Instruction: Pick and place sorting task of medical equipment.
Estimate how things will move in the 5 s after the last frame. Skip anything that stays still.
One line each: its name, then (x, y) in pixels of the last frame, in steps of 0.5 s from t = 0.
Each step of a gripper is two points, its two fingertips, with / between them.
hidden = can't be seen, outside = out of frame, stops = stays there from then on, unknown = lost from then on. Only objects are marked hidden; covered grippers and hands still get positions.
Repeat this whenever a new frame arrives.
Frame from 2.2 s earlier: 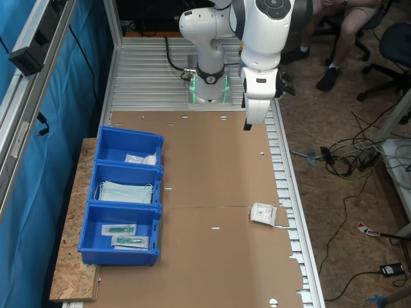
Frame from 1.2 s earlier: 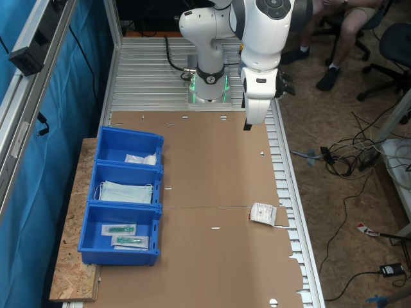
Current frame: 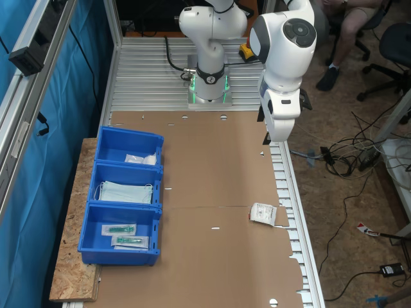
gripper: (265, 144)/(260, 122) (270, 170)/(264, 147) (270, 194)/(265, 172) (269, 206)/(265, 184) (271, 214)/(267, 193) (267, 219)/(264, 198) (266, 221)/(263, 201) (267, 223)/(264, 202) (263, 224)/(260, 204) stops

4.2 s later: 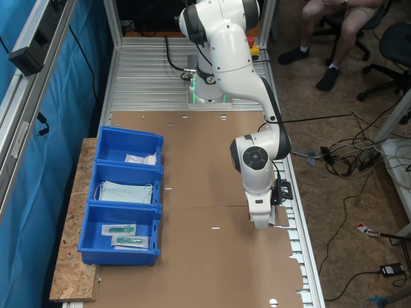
white packaged gauze bandage: (263, 214) (263, 214) (263, 214) (263, 214) (263, 213) (260, 211) (255, 207) (236, 184) (220, 163) hidden hidden
gripper: (261, 225)/(258, 205) (260, 225)/(257, 205) (261, 225)/(259, 205) (262, 225)/(259, 205) (262, 225)/(260, 205) (262, 219)/(261, 211) (256, 214)/(256, 210) (238, 190)/(238, 186) (200, 154)/(202, 150) (154, 133)/(157, 130) (136, 125)/(139, 121)

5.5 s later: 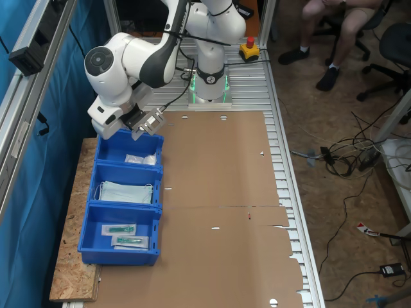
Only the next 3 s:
gripper: (133, 131)/(136, 128) (132, 134)/(136, 131) (130, 134)/(134, 131) (127, 136)/(136, 129) (122, 140)/(141, 126) (139, 143)/(158, 126) (194, 148)/(204, 128)

